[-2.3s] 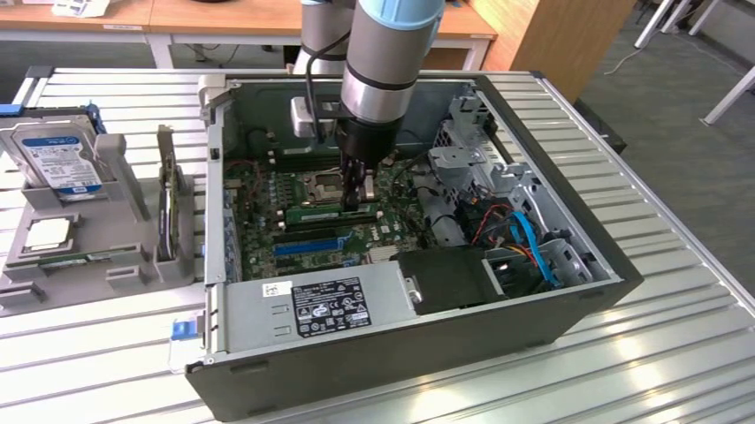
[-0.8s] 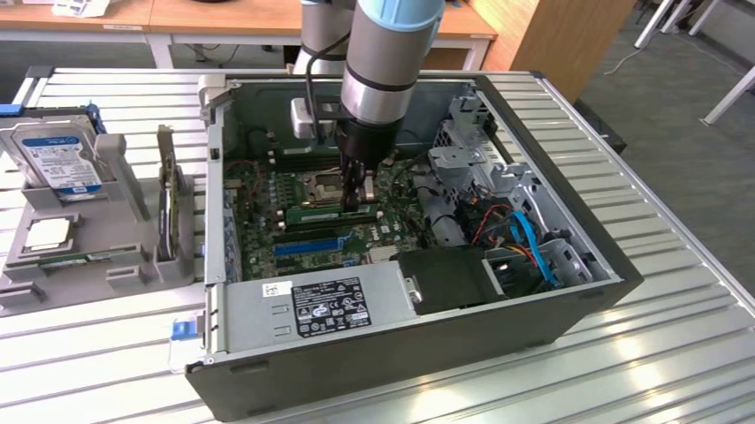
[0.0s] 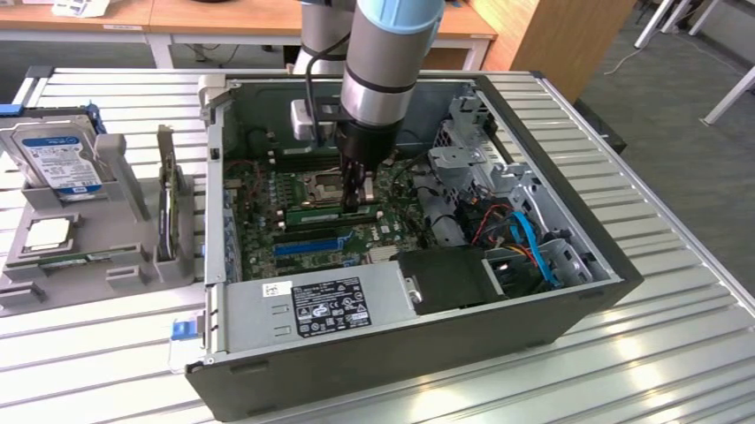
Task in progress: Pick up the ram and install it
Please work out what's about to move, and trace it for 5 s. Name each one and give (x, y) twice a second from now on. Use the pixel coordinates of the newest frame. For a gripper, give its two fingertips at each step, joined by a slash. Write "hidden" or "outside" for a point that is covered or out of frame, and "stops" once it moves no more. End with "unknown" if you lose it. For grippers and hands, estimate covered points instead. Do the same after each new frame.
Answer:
black robot gripper: (350, 213)/(350, 208) (350, 214)/(350, 209) (350, 214)/(350, 210) (350, 215)/(350, 209) (350, 217)/(349, 208) (351, 217)/(349, 206) (352, 215)/(349, 203) (352, 210)/(350, 198) (353, 205)/(351, 193) (354, 199)/(352, 187) (355, 192)/(353, 180)

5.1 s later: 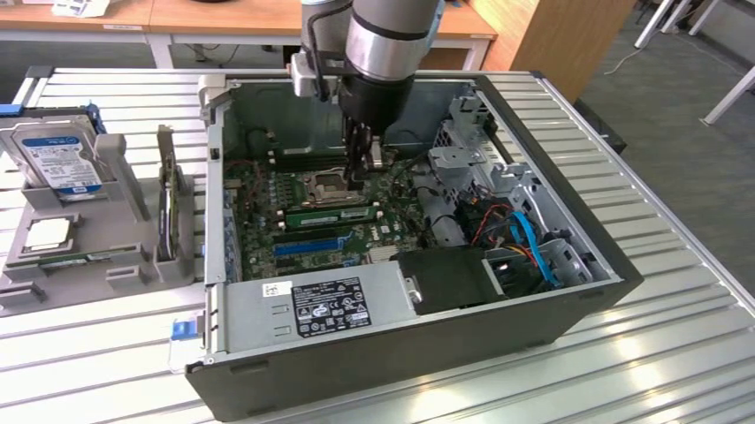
black robot gripper: (355, 191)/(353, 179) (357, 184)/(353, 172) (358, 178)/(354, 166) (359, 172)/(355, 161) (360, 167)/(356, 155) (361, 162)/(357, 151) (361, 159)/(358, 148) stops

